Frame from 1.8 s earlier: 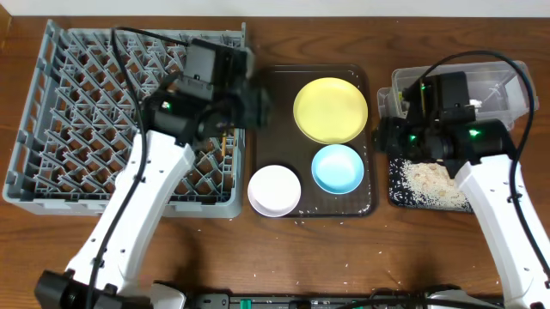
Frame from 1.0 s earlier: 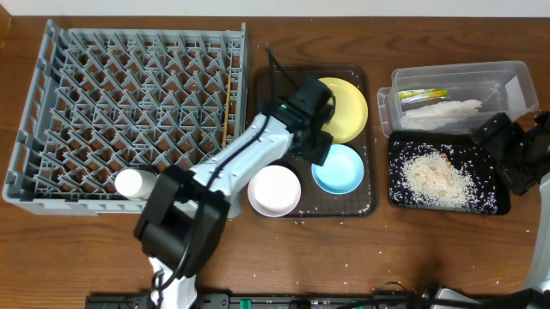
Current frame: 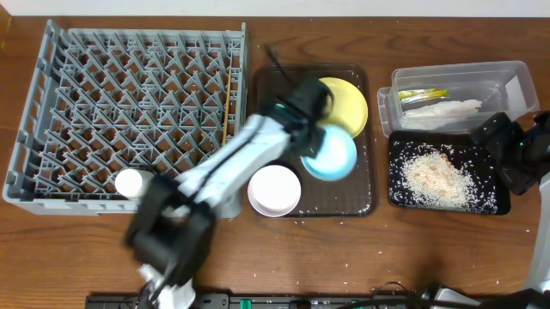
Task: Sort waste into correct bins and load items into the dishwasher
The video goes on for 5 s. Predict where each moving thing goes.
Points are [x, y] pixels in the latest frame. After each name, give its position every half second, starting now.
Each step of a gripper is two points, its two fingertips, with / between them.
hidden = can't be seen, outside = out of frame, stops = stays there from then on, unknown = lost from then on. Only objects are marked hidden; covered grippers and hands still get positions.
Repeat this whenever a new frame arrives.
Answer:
light blue bowl: [328, 153] [215, 118] [169, 107] [170, 110] [174, 116] [182, 123] [187, 129] stops
pinkish white bowl: [274, 191] [274, 191] [274, 191] [274, 191] [274, 191] [274, 191] [274, 191] [301, 182] [307, 180] [315, 180] [274, 131]
robot's left gripper: [306, 136]/[307, 137] [169, 97]/[171, 98] [154, 94]/[155, 94] [158, 96]/[159, 96] [178, 103]/[188, 109] [233, 116]/[239, 118] [278, 170]/[279, 171] [331, 176]/[337, 178] [272, 161]/[292, 168] [299, 172]/[302, 173] [246, 121]/[248, 121]

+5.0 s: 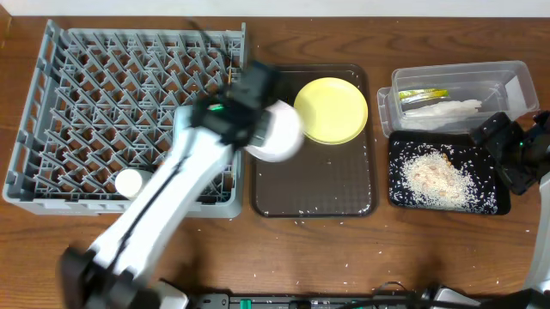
light blue bowl: [187, 129] [187, 129] [187, 129] [187, 129] [191, 130] [197, 132] [203, 131] stops
pinkish white bowl: [274, 131] [115, 100] [105, 103] [119, 110] [131, 114] [144, 119] hidden hidden [151, 120] [154, 124] [156, 128]
robot's left gripper: [246, 121]/[248, 121] [86, 92]/[88, 92] [85, 100]/[86, 100] [104, 100]/[106, 100] [124, 97]/[141, 103] [173, 104]/[174, 104] [176, 112]/[178, 112] [216, 116]/[217, 116] [131, 109]/[133, 109] [148, 125]/[149, 125] [182, 121]/[183, 121]

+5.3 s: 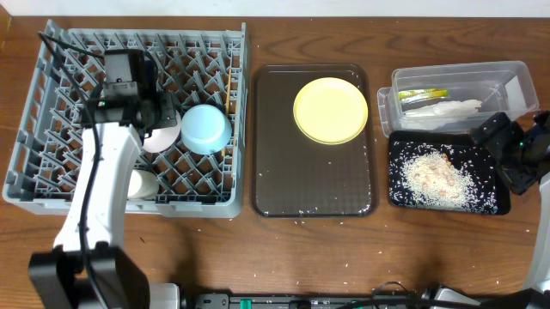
yellow plate: [330, 110] [330, 110] [330, 110] [330, 110] [329, 113] [327, 120] [325, 125] [323, 129] [324, 140] [344, 119] [319, 129]
robot's left gripper: [155, 107]/[157, 107] [155, 117]/[156, 117] [162, 117]/[170, 116] [263, 84]/[287, 88] [312, 111]/[320, 112] [320, 134]/[326, 135] [323, 124]/[335, 126] [264, 116]/[304, 121] [262, 117]/[302, 123] [276, 118]/[316, 123] [309, 125]/[313, 126]
robot's right gripper: [473, 133]/[501, 169] [473, 133]/[501, 169] [473, 133]/[501, 169] [473, 133]/[501, 169] [473, 133]/[501, 169] [474, 131]/[501, 168] [379, 137]/[400, 150] [338, 154]/[351, 161] [359, 160]/[359, 160] [381, 128]/[381, 128] [360, 130]/[364, 131]

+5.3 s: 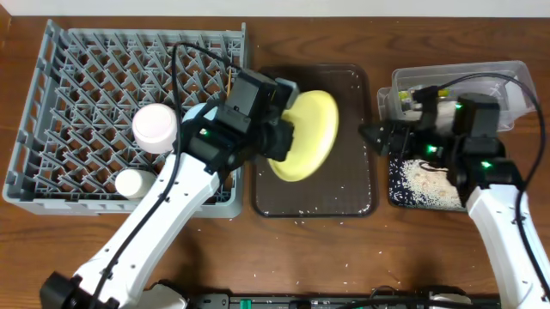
yellow plate: [303, 136] [184, 103] [97, 112] hidden [112, 116] [98, 124] stops
robot's left gripper: [284, 129]/[289, 131] [147, 107]/[153, 108] [75, 97]/[81, 98] [99, 99]/[104, 100] [86, 102]/[122, 110] [77, 96]/[126, 92] [148, 124]/[195, 124] [152, 125]/[202, 124] stops
robot's right gripper: [361, 126]/[386, 128] [412, 118]/[446, 133] [416, 117]/[450, 134] [416, 119]/[450, 136] [416, 119]/[450, 136] [415, 120]/[449, 137] [352, 135]/[388, 136] [329, 149]/[365, 143] [372, 144]/[419, 132] [394, 167]/[442, 162] [397, 175]/[445, 171]

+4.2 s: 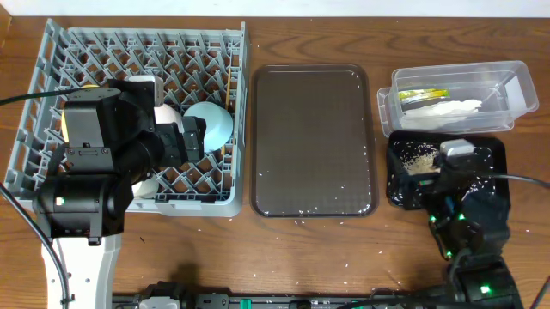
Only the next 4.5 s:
robot's left gripper: [152, 125]/[203, 124] [152, 125]/[203, 124] [152, 125]/[202, 124] [152, 125]/[202, 124] [135, 124]/[189, 123] [128, 145]/[181, 143] [140, 168]/[188, 166] [150, 175]/[194, 172] stops
robot's right gripper: [389, 153]/[437, 147] [392, 175]/[439, 169] [395, 178]/[443, 174] stops

